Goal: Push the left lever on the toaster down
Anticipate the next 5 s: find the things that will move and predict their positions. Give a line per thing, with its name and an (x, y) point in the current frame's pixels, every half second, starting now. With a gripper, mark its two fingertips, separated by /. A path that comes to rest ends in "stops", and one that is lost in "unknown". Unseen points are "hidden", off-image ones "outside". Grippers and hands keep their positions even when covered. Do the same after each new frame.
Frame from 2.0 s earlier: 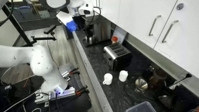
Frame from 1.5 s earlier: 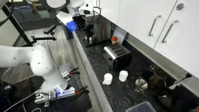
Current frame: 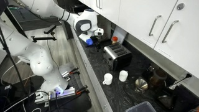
gripper: (98, 51)/(93, 47) (100, 52)/(95, 49) (104, 52)/(99, 48) (104, 52)/(99, 48) (103, 52)/(99, 48) (103, 51)/(99, 47) (103, 52)/(101, 50) (104, 52)/(104, 52) (104, 52)/(104, 52) stops

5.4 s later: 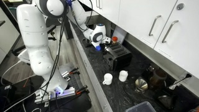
gripper: (104, 54)/(104, 54) (104, 54)/(104, 54) (103, 56)/(103, 56) (103, 56)/(103, 56) (103, 56)/(103, 56) (103, 56)/(103, 56) (102, 54)/(102, 54) (101, 50)/(101, 50) (99, 46)/(99, 46) (98, 42)/(98, 42) (99, 39)/(95, 37)

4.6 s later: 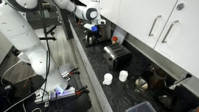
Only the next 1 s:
gripper: (99, 41)/(97, 41) (99, 38)/(95, 36) (98, 35)/(92, 32)

